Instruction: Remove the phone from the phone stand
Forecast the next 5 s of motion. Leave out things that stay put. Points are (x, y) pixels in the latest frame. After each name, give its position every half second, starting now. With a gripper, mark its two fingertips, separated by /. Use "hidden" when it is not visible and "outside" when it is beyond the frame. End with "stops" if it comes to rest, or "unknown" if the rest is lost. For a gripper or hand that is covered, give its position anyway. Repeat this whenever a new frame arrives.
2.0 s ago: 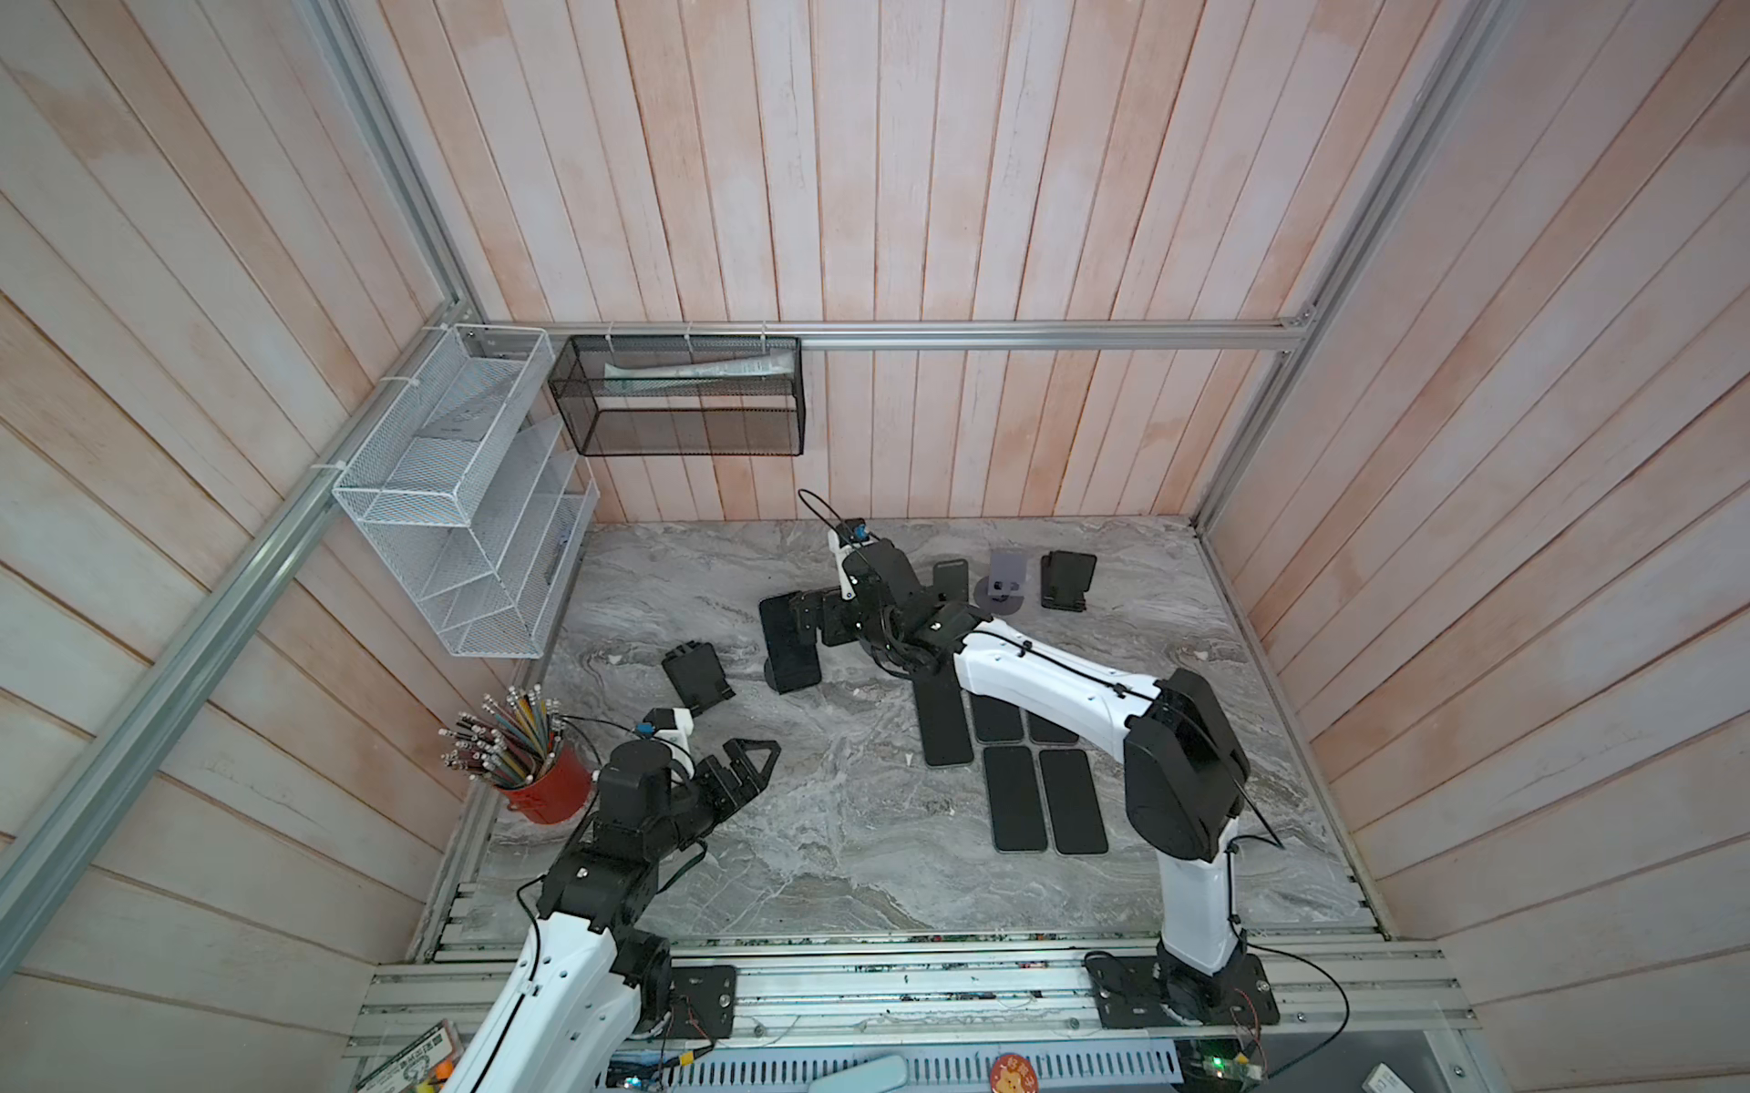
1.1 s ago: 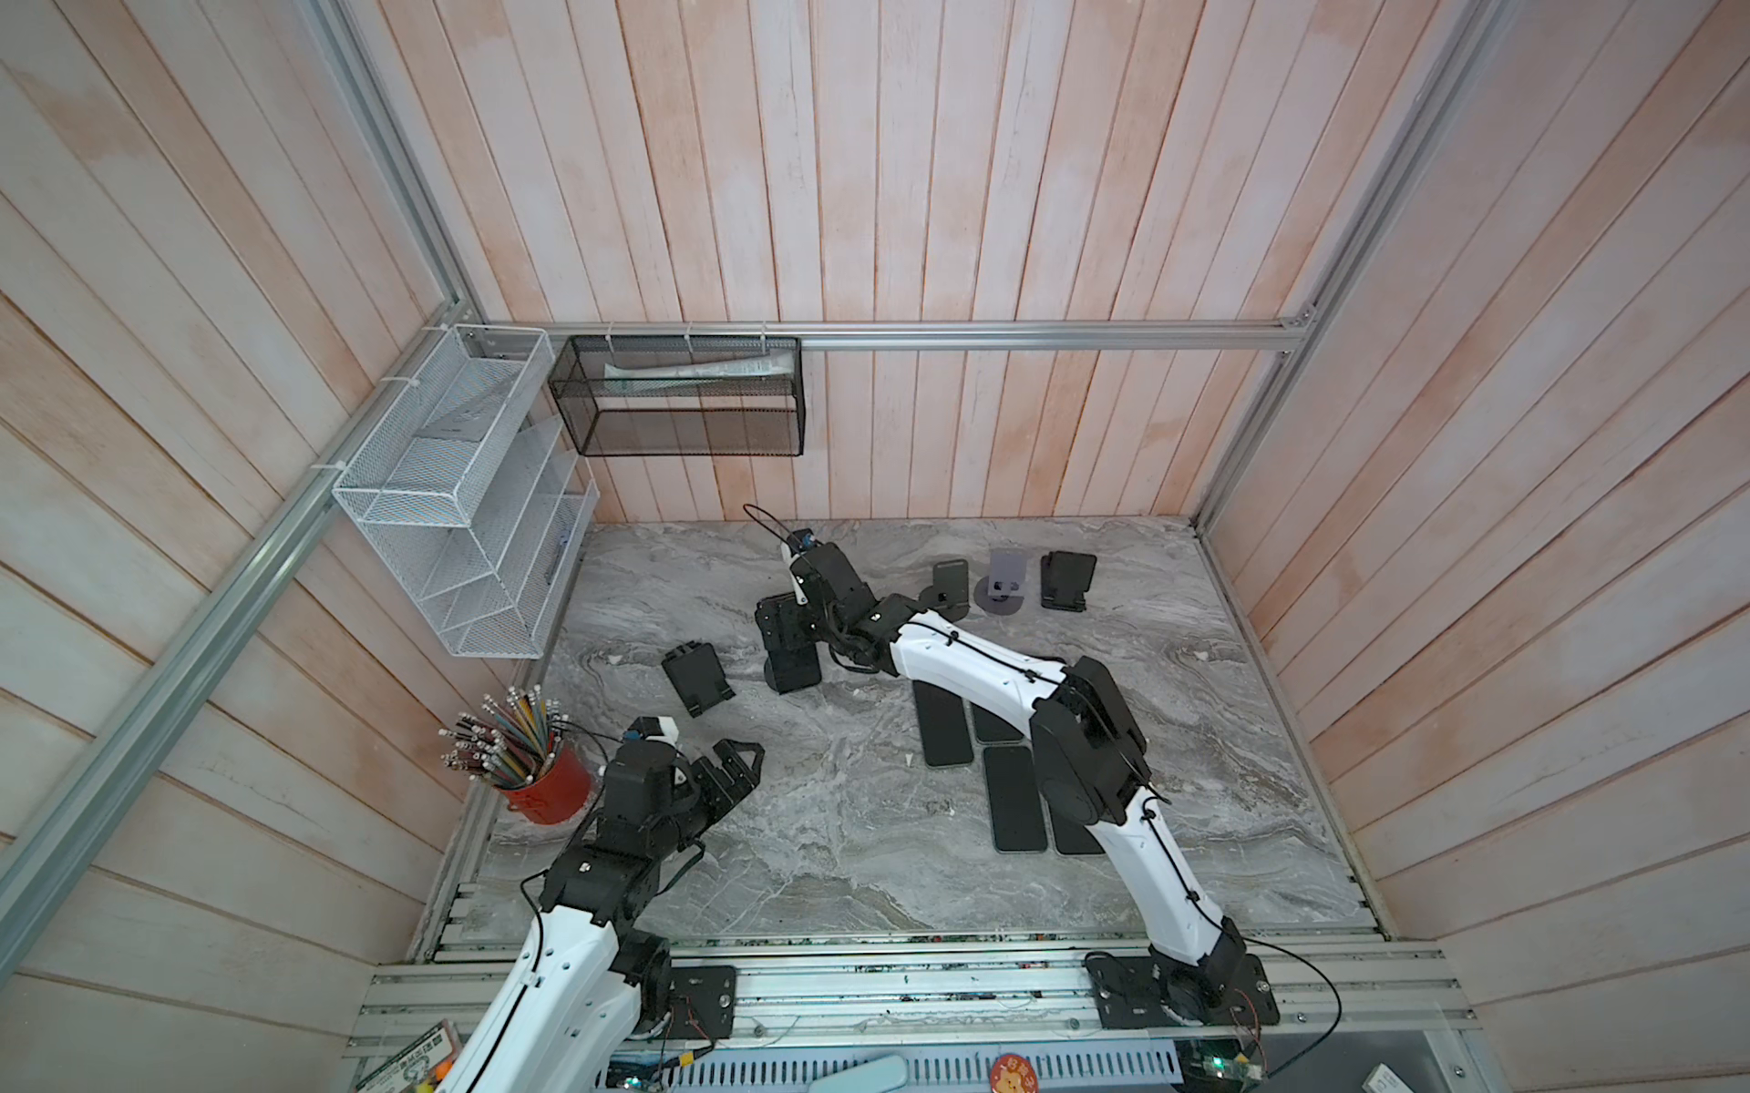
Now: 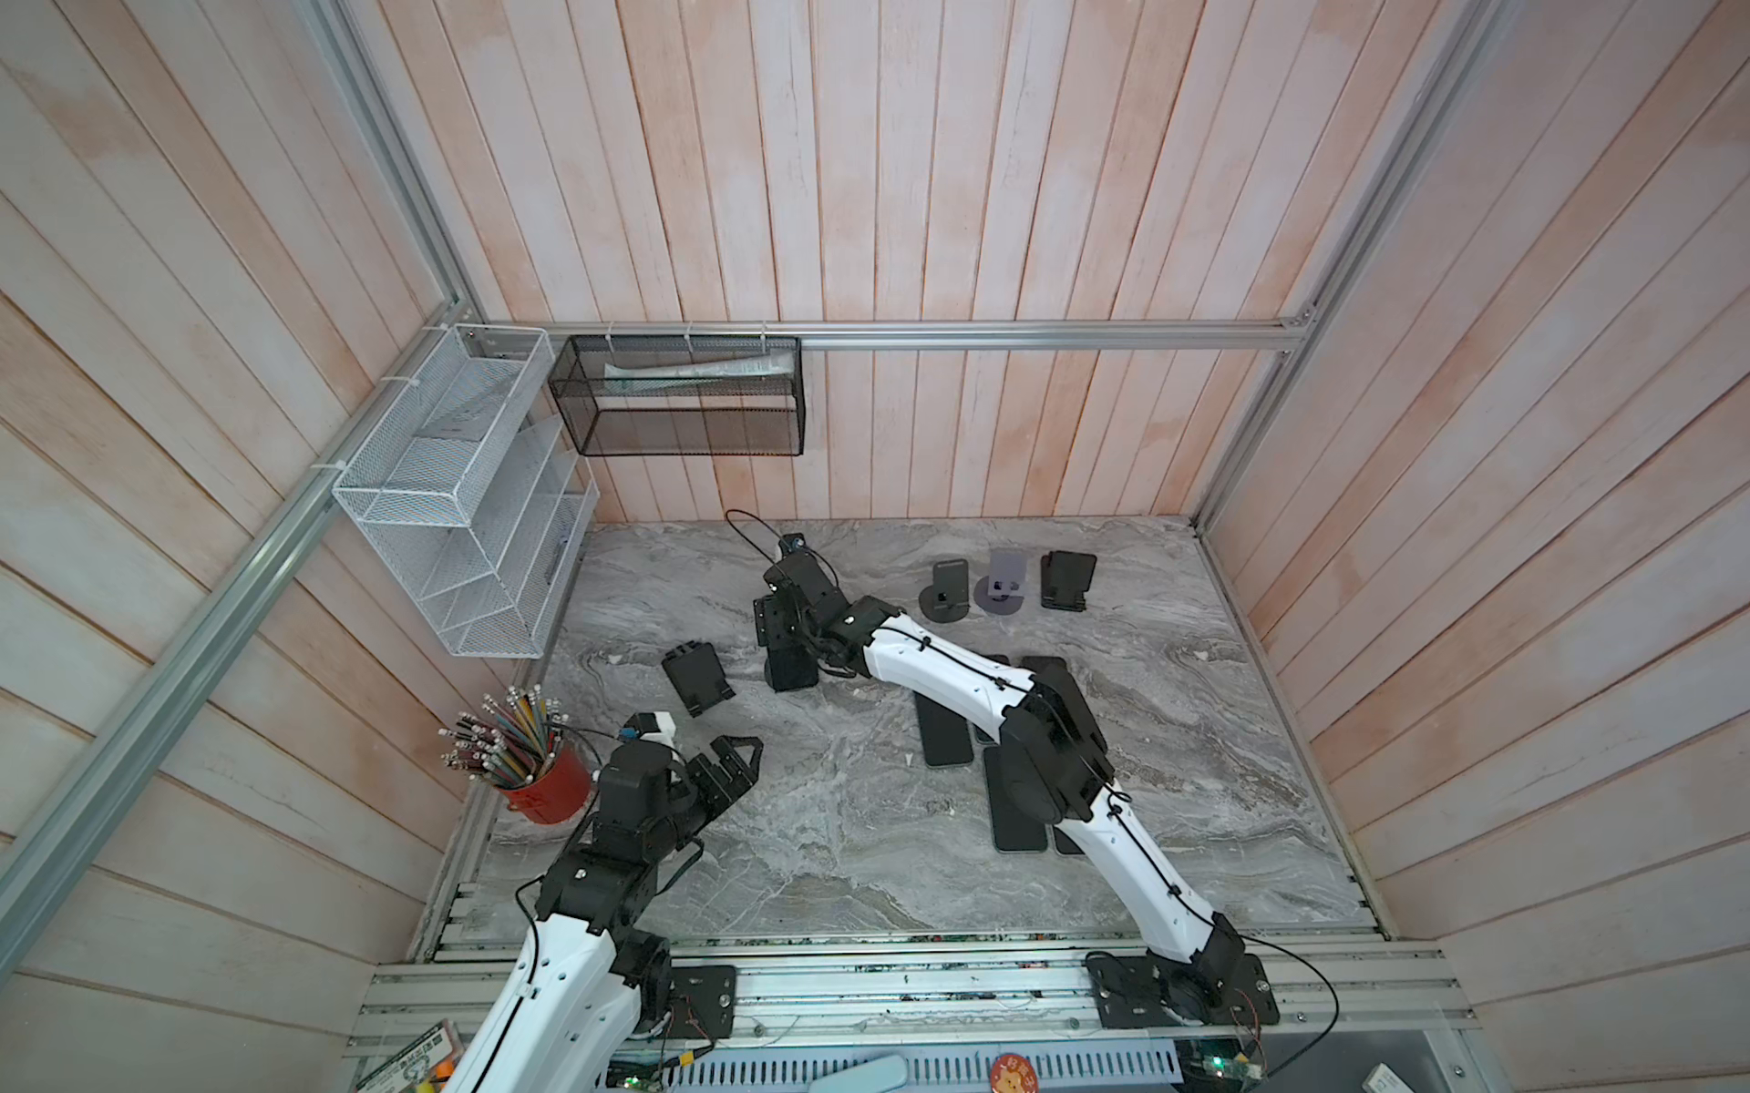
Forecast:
robot's left gripper: (717, 782)/(760, 744) (713, 782)/(755, 743) (713, 782)/(755, 743) (713, 783)/(755, 744) (713, 783)/(755, 744) (714, 784)/(756, 745) (714, 784)/(757, 744) (715, 774)/(760, 736) (709, 717)/(760, 687) (723, 599)/(788, 601) (758, 577)/(811, 605)
robot's right gripper: (755, 614)/(801, 606) (753, 618)/(797, 609) (752, 625)/(797, 614) (758, 625)/(803, 614) (755, 624)/(799, 612) (748, 604)/(788, 594) (750, 602)/(792, 591) (752, 606)/(799, 594) (769, 576)/(822, 563) (906, 577)/(965, 570) (956, 618)/(1011, 614)

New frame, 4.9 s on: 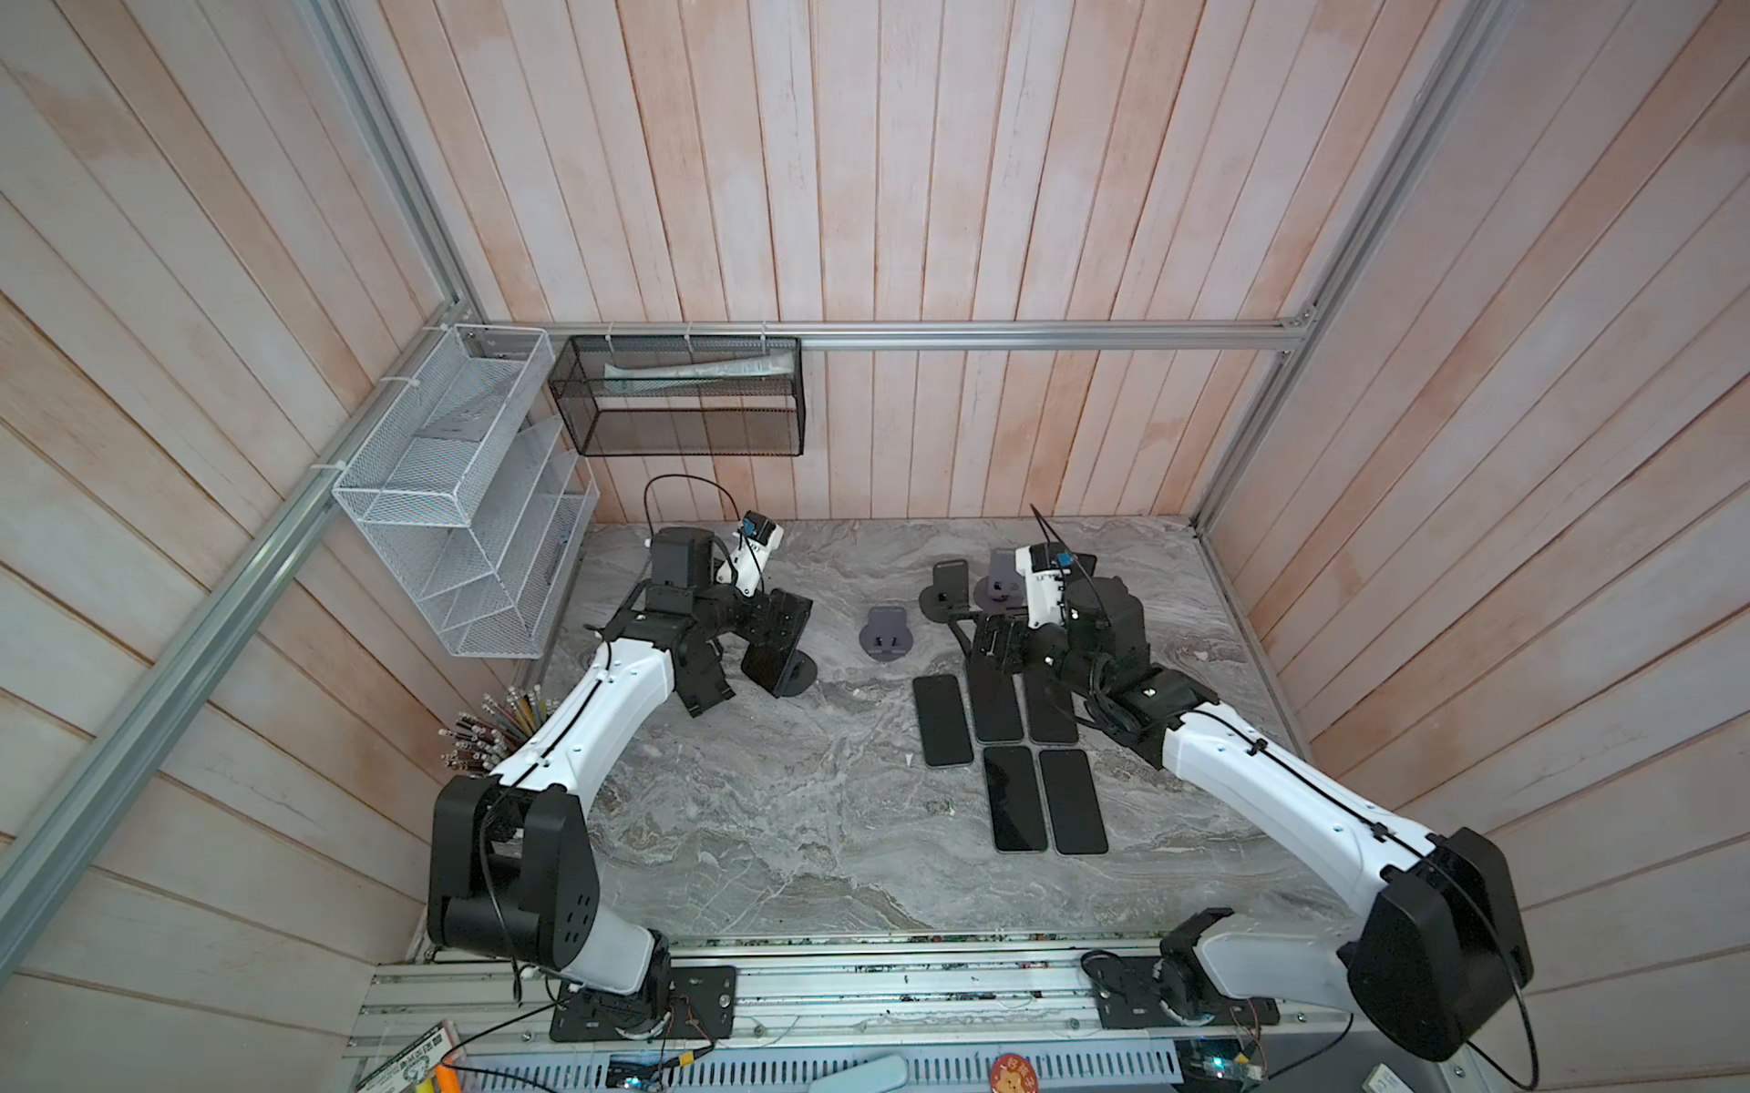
black phone: (776, 639) (779, 639) (779, 639) (779, 640) (779, 642) (780, 641) (786, 635) (815, 650) (879, 742) (916, 815) (926, 847)
robot's left gripper: (756, 577)/(811, 605) (768, 588)/(817, 617) (768, 590)/(817, 618) (771, 597)/(816, 623) (777, 598)/(814, 619) (778, 599)/(813, 618) (780, 592)/(818, 611) (801, 579)/(844, 598) (860, 704)/(908, 714) (905, 773)/(957, 778) (903, 801)/(955, 799)
robot's right gripper: (950, 617)/(1004, 612) (976, 622)/(1029, 620) (981, 620)/(1033, 619) (981, 622)/(1032, 622) (980, 623)/(1030, 622) (981, 624)/(1030, 623) (982, 622)/(1032, 621) (996, 621)/(1046, 620) (1013, 641)/(1064, 643) (1023, 653)/(1074, 657) (1026, 662)/(1078, 667)

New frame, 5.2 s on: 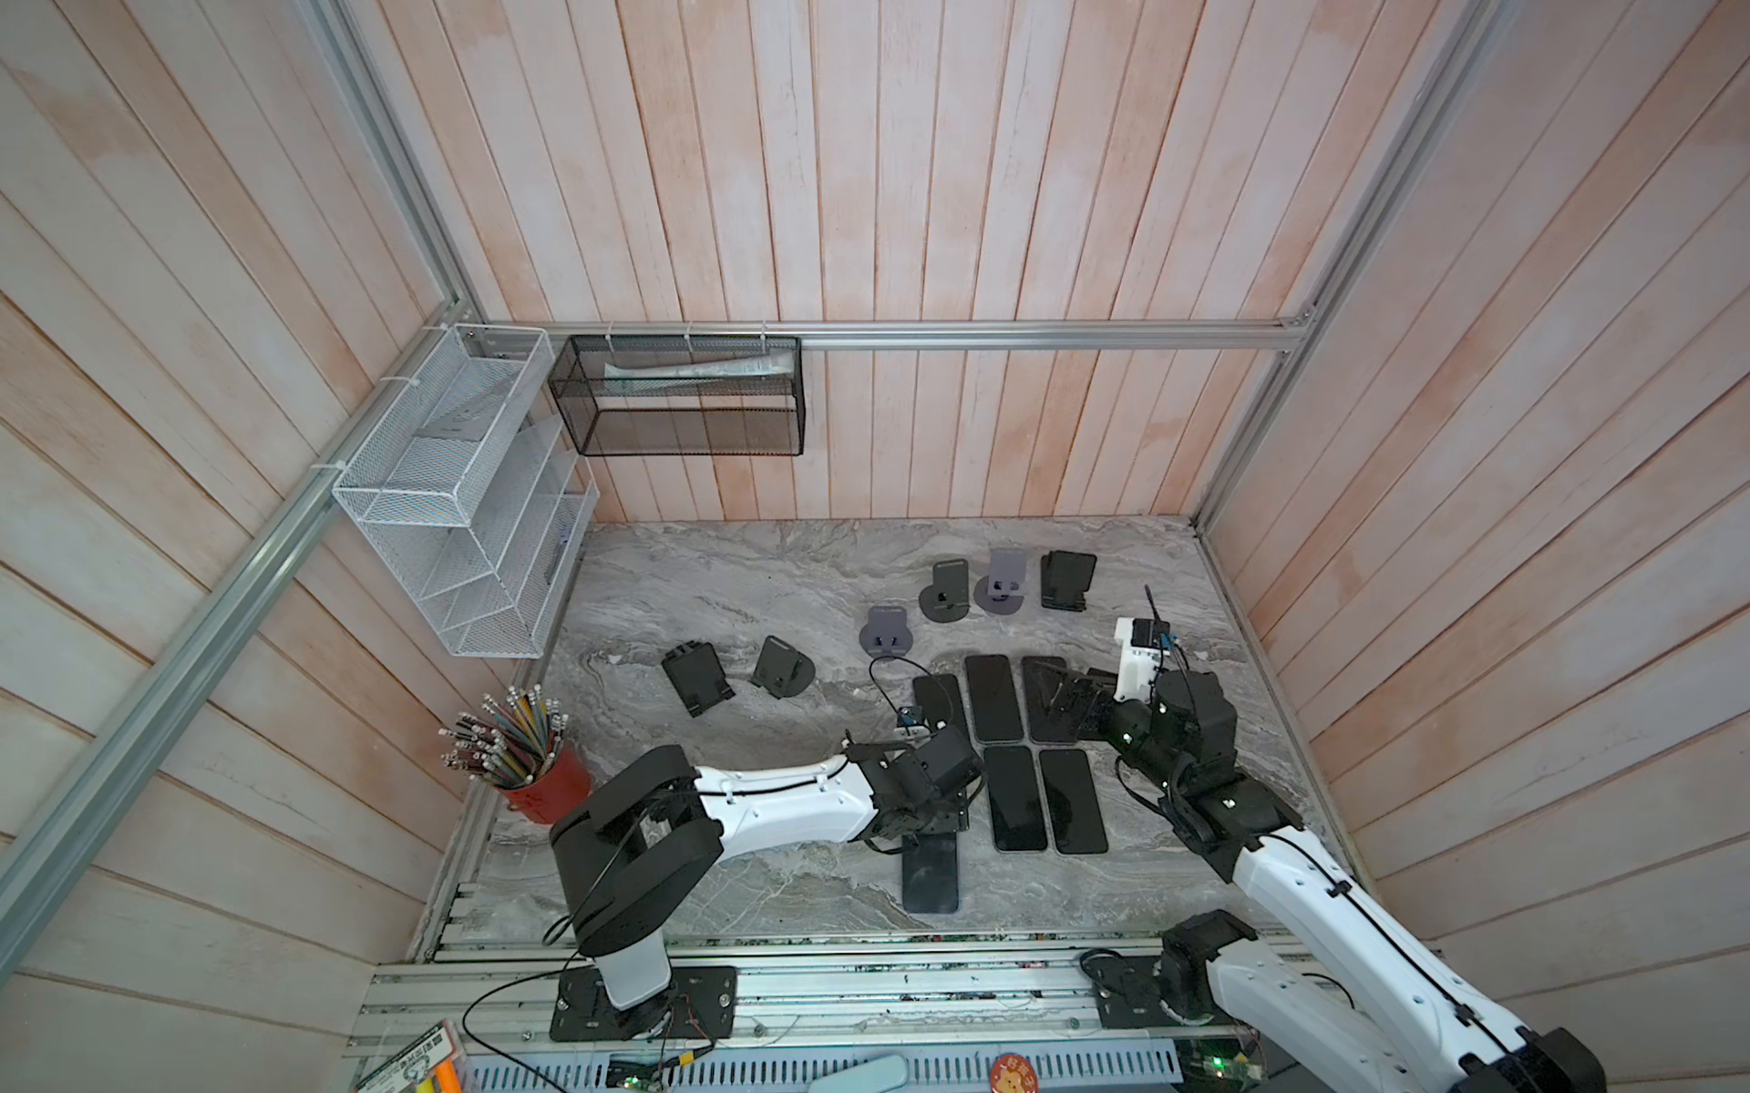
black phone: (930, 858) (940, 851) (951, 843) (959, 836) (964, 831) (954, 836) stops
robot's left gripper: (907, 807)/(959, 805) (922, 806)/(972, 803) (934, 797)/(984, 794) (934, 797)/(986, 794) (934, 789)/(986, 784) (919, 799)/(971, 794) (915, 797)/(973, 795) (894, 779)/(964, 785) (821, 710)/(899, 723) (753, 724)/(824, 745) (638, 684)/(711, 678)
robot's right gripper: (1035, 666)/(1087, 673) (1046, 671)/(1097, 679) (1056, 670)/(1107, 679) (1055, 673)/(1106, 682) (1057, 674)/(1108, 682) (1059, 676)/(1109, 684) (1060, 675)/(1110, 684) (1056, 679)/(1107, 689) (1053, 659)/(1110, 669) (1081, 639)/(1152, 640) (1107, 653)/(1182, 649)

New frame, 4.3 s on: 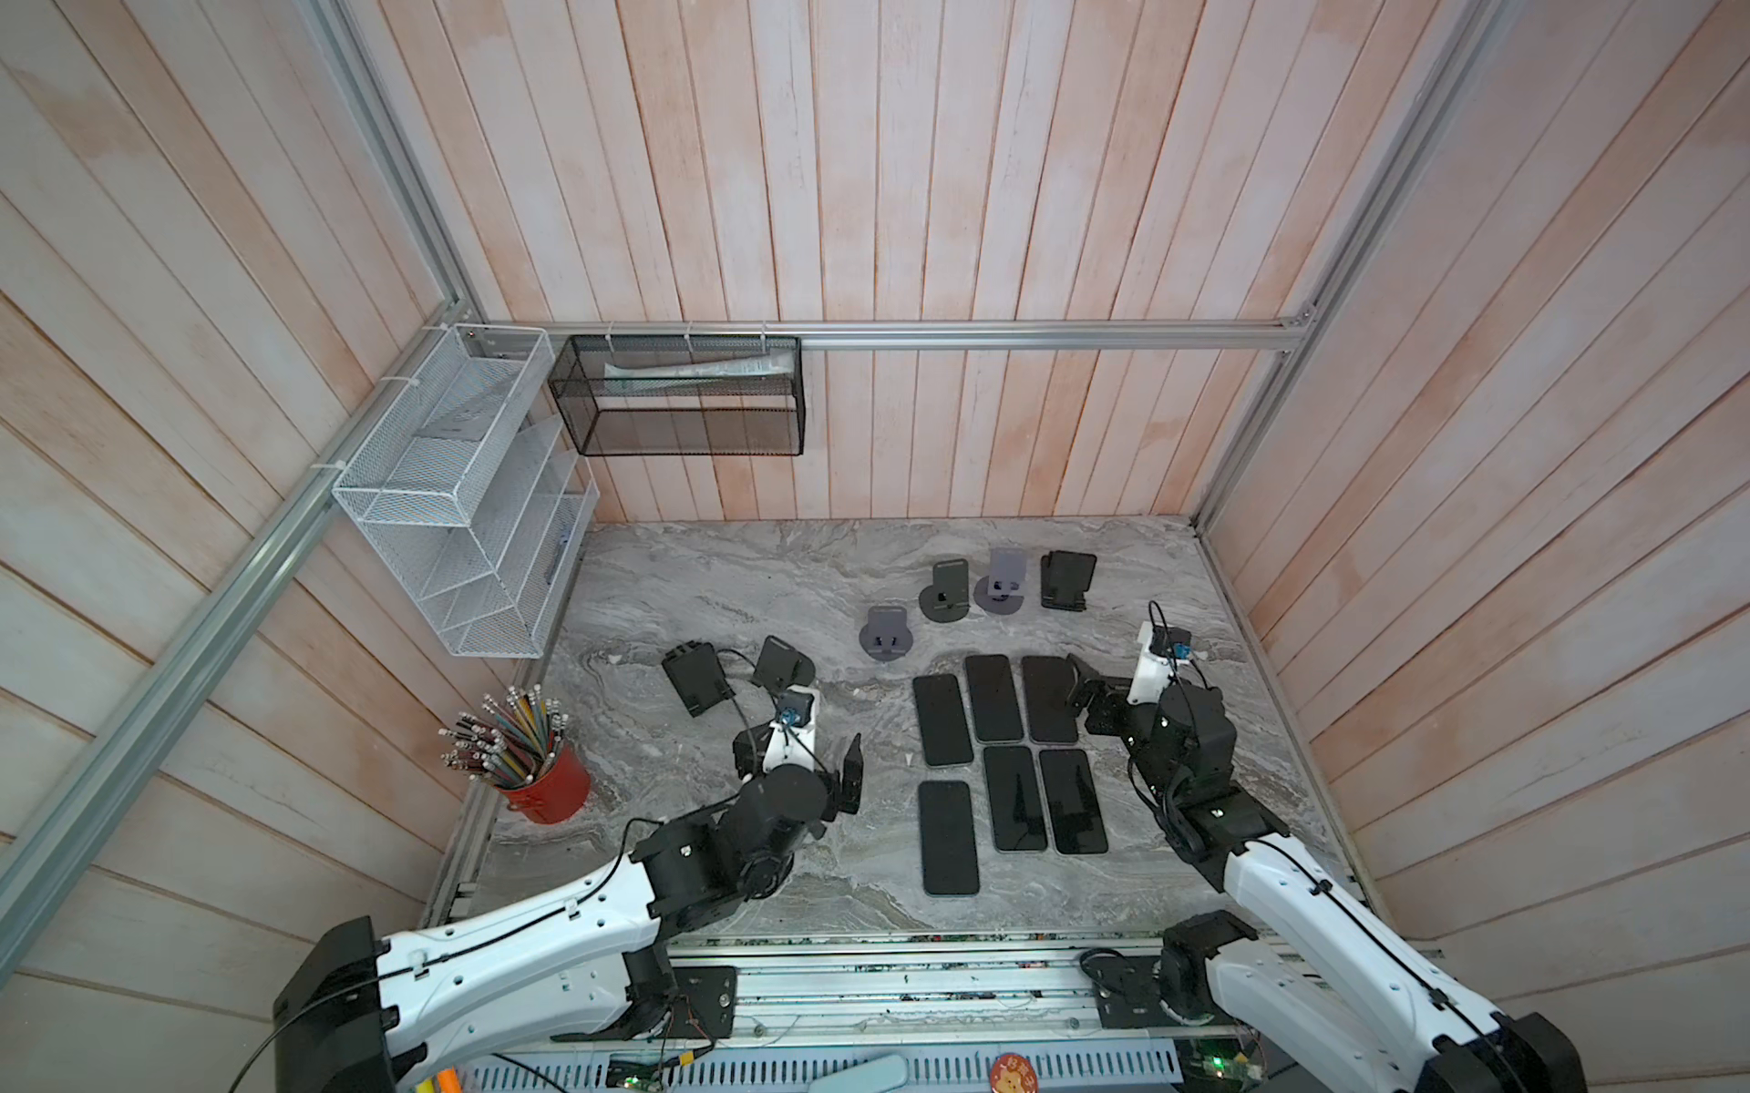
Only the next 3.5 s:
robot's left gripper: (783, 721)/(858, 738) (679, 675)/(755, 678) (626, 691)/(697, 681) (634, 659)/(702, 652) stops
robot's right gripper: (1070, 657)/(1137, 664) (1088, 647)/(1161, 641) (1119, 668)/(1193, 668) (1118, 686)/(1189, 690) (1116, 652)/(1184, 656) (1109, 664)/(1175, 666) stops

